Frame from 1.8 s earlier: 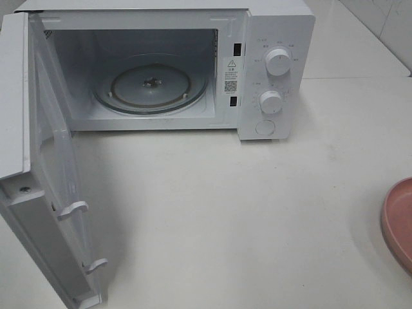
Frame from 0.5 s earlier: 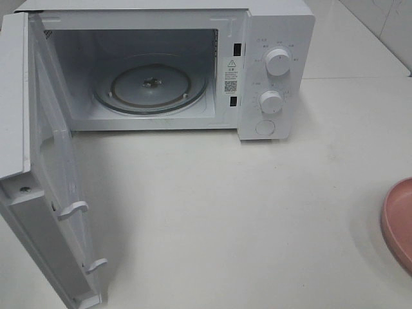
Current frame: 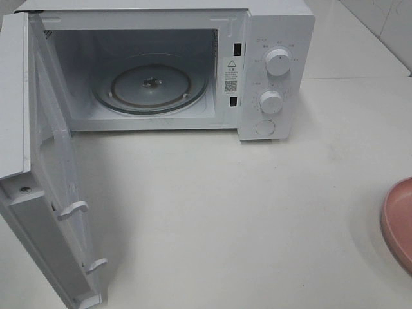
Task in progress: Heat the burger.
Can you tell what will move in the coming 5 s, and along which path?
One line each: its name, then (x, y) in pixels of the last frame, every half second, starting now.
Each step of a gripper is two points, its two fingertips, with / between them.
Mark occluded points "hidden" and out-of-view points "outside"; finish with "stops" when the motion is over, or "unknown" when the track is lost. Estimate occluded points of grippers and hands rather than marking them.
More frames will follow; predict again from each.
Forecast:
white microwave door: (46, 164) (46, 164) (46, 164) (46, 164) (46, 164) (46, 164) (46, 164) (46, 164) (56, 160) (101, 131) (136, 89)
black robot gripper: outside outside outside outside outside outside outside outside (17, 127)/(19, 167) (61, 107)/(65, 140) (114, 83)/(127, 107)

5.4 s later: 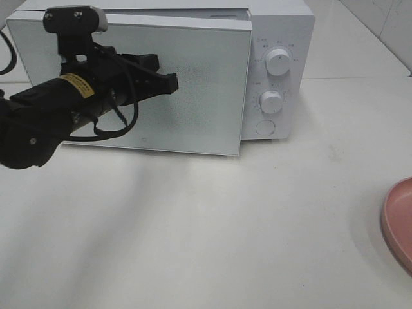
black robot gripper: (158, 62)/(177, 82) (193, 59)/(215, 76) (192, 71)/(212, 85) (134, 122)/(195, 129) (24, 109)/(81, 109) outside outside outside outside outside outside

